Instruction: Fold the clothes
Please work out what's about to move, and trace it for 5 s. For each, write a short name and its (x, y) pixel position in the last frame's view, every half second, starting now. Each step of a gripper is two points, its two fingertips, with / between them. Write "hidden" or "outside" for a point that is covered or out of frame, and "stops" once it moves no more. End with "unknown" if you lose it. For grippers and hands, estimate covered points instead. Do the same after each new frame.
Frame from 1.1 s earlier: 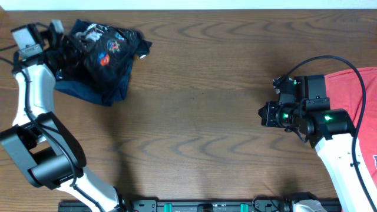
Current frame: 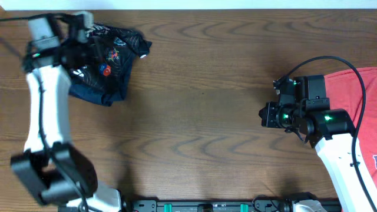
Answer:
robot's left gripper: (106, 47)/(111, 46) (87, 60)/(94, 57) (86, 61)/(101, 51) (84, 112)/(117, 105) (76, 122)/(112, 115) (75, 122)/(111, 115) (75, 122)/(111, 115) (75, 122)/(111, 115) (75, 122)/(111, 115) (75, 122)/(111, 115) (76, 86)/(118, 90)
robot's right gripper: (259, 113)/(259, 113) (260, 113)/(260, 113) (259, 110)/(262, 110) (264, 92)/(290, 88) (262, 94)/(293, 89) (265, 95)/(297, 92) (269, 111)/(305, 97) (257, 132)/(288, 119) (253, 130)/(282, 117) stops

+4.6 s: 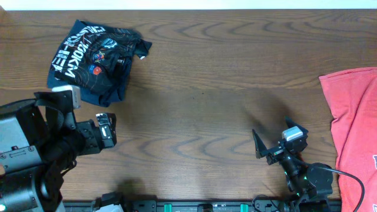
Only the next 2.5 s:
robot's left gripper: (76, 122)/(113, 115) (81, 86)/(122, 91) (98, 114)/(134, 120) (115, 114)/(145, 121) stops

